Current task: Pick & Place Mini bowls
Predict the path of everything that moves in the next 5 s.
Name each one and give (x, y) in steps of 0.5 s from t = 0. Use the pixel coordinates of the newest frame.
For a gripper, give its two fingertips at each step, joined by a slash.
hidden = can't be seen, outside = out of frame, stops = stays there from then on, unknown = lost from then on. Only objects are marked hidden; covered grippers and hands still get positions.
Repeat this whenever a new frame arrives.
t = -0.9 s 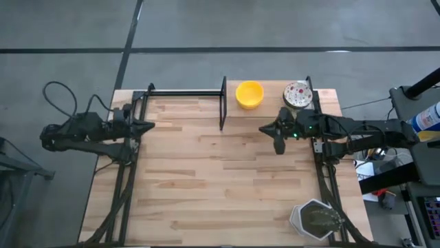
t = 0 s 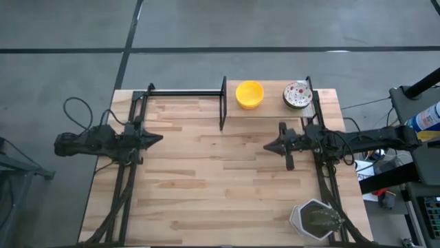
robot's left gripper: (165, 138)/(165, 138) (166, 140)/(166, 140) (163, 128)/(163, 128) (162, 124)/(162, 124) (162, 124)/(162, 124) (163, 125)/(163, 125) (164, 126)/(164, 126) (169, 140)/(169, 140) stops
robot's right gripper: (263, 147)/(263, 147) (269, 151)/(269, 151) (272, 150)/(272, 150) (274, 148)/(274, 148) (274, 148)/(274, 148) (278, 148)/(278, 148) stops

